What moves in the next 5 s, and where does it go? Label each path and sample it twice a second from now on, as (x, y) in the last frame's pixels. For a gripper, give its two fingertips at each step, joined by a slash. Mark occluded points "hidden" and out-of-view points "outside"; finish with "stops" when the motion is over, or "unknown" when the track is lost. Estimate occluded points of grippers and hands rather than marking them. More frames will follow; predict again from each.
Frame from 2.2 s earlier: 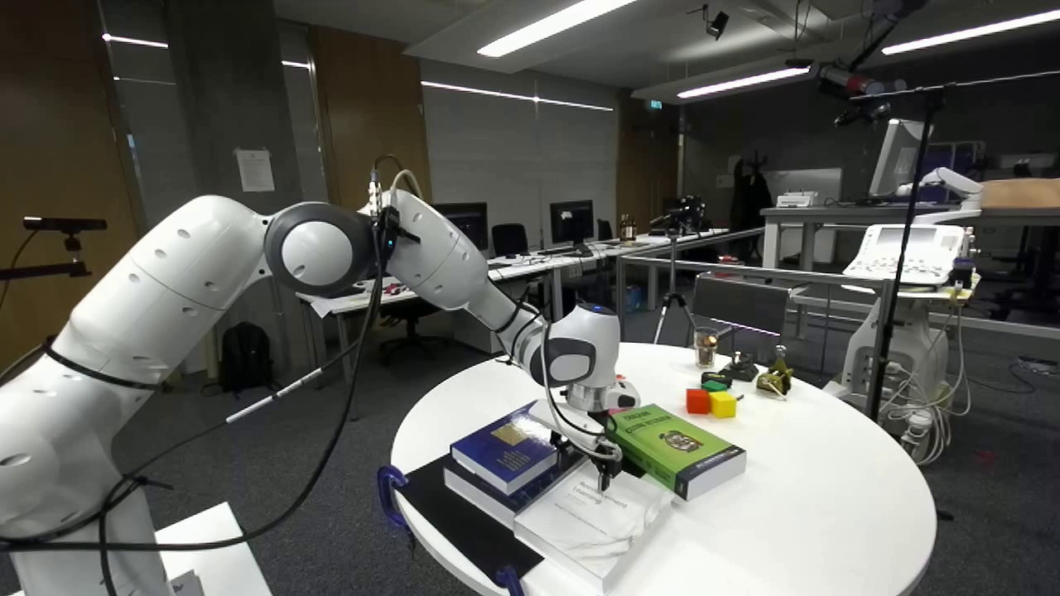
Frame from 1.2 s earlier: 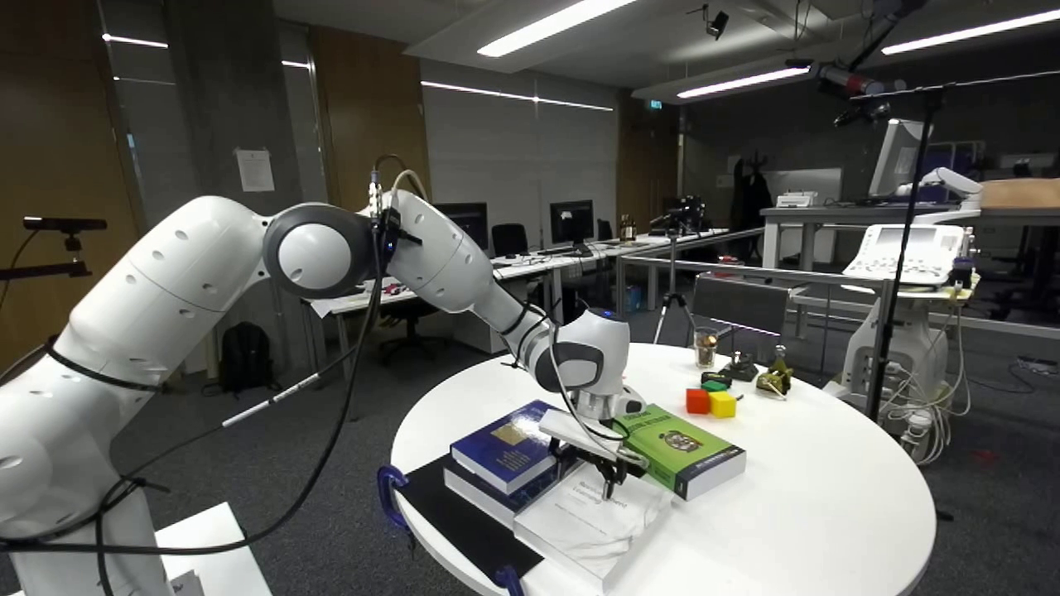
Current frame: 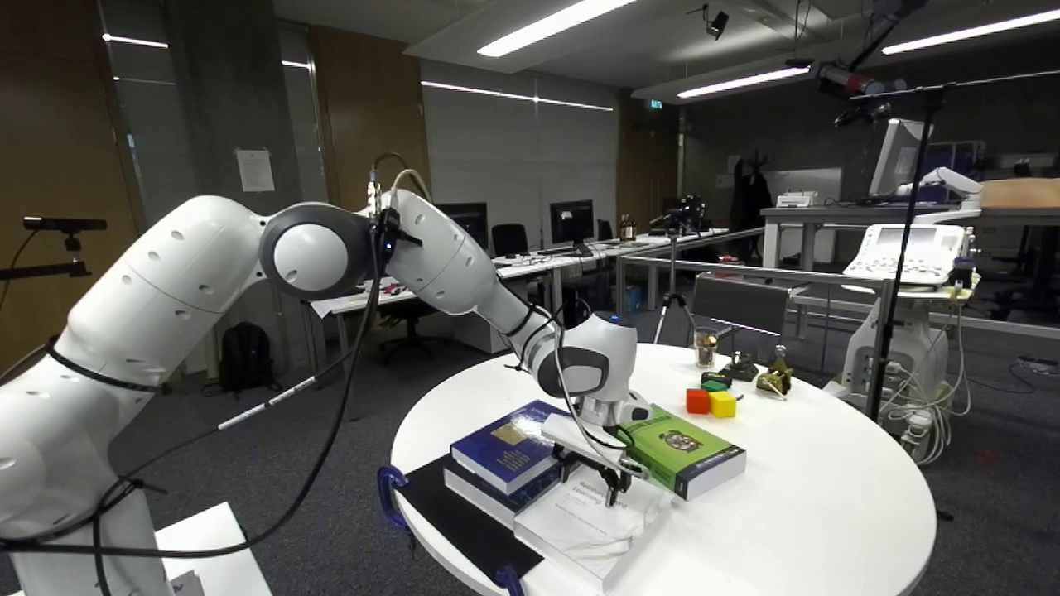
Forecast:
gripper: (609, 505)/(567, 484) (618, 519)/(574, 495) (628, 535)/(584, 509) (647, 554)/(600, 525) (657, 562)/(609, 530) (664, 549)/(616, 519) (628, 504)/(586, 482) (615, 486)/(574, 471) (612, 478)/(572, 466) (620, 488)/(580, 475) (613, 488)/(574, 475)

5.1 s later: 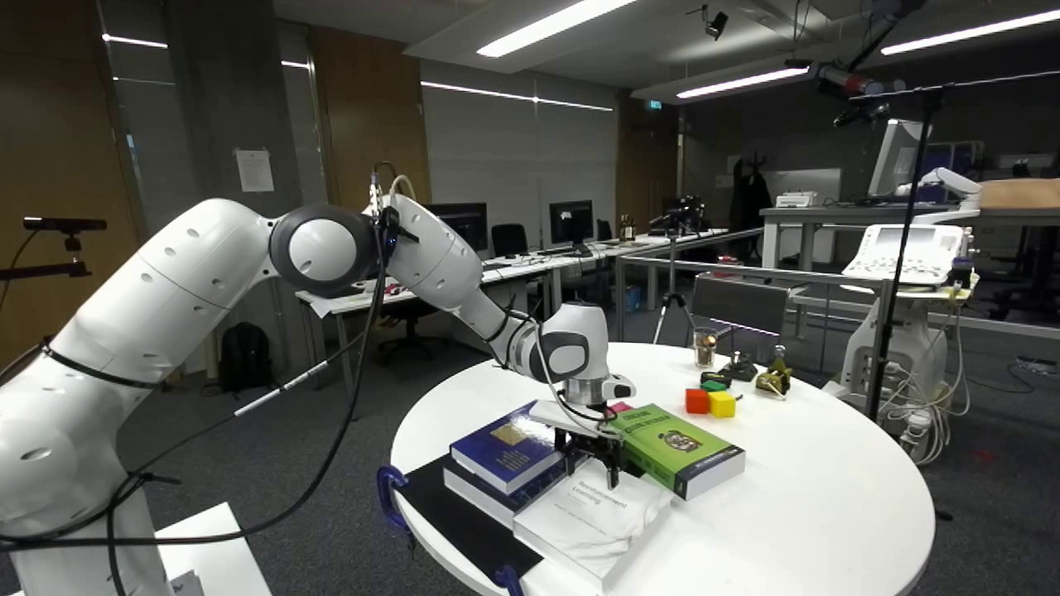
white book: (593, 518) (593, 518) (593, 518) (593, 518) (595, 520) (606, 529) (627, 540) stops
gripper: (613, 488)/(574, 475) (605, 487)/(567, 473) (592, 483)/(556, 469) (593, 491)/(557, 477) (598, 499)/(562, 486) (608, 509)/(570, 494) (629, 522)/(590, 504) (647, 526)/(607, 507) (644, 505)/(606, 487) (642, 499)/(603, 484) (649, 505)/(609, 494)

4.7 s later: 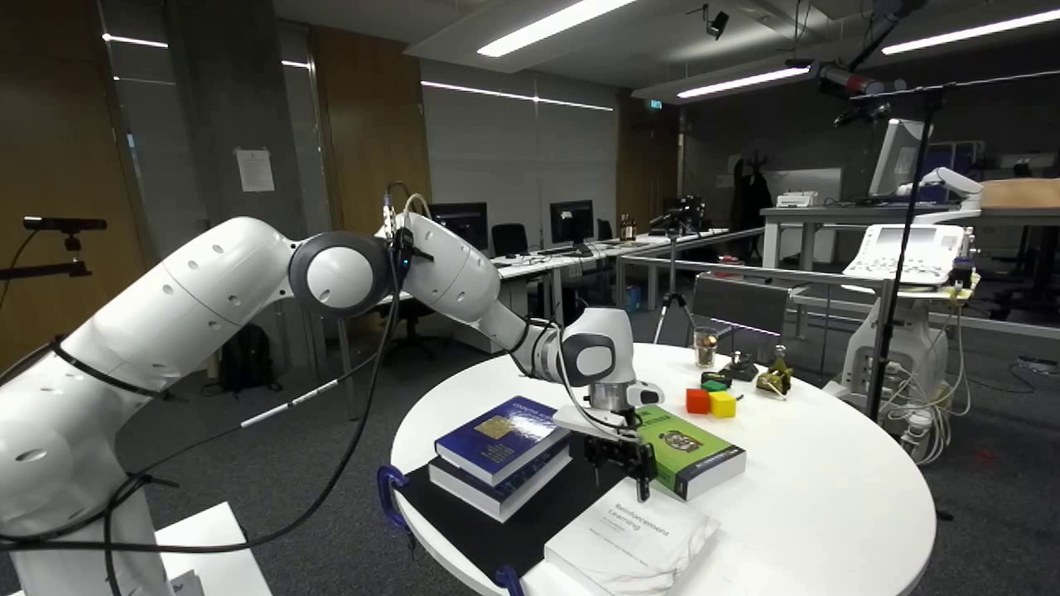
white book: (631, 543) (632, 543) (639, 550) (649, 562) (656, 572) (660, 577) (664, 583) stops
gripper: (644, 501)/(605, 487) (652, 507)/(612, 497) (663, 512)/(621, 502) (674, 522)/(631, 511) (682, 532)/(638, 519) (689, 544)/(645, 527) (694, 553)/(649, 532) (700, 566)/(655, 541) (703, 571)/(658, 545) (708, 567)/(663, 538) (725, 561)/(672, 524)

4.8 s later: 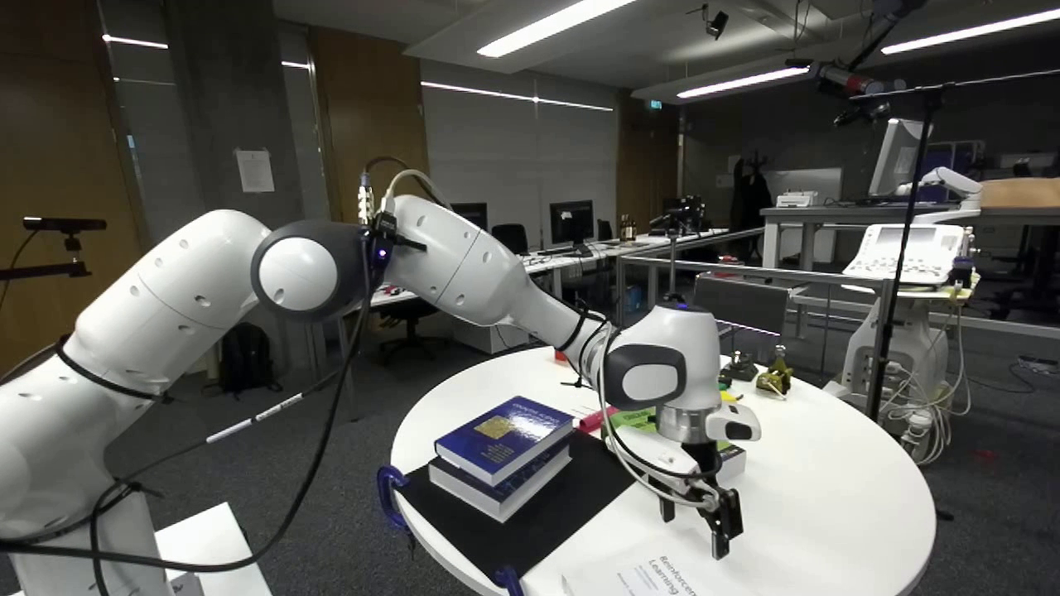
gripper: (722, 557)/(673, 524) (722, 589)/(664, 540) outside/(649, 584) outside outside outside outside outside outside outside outside

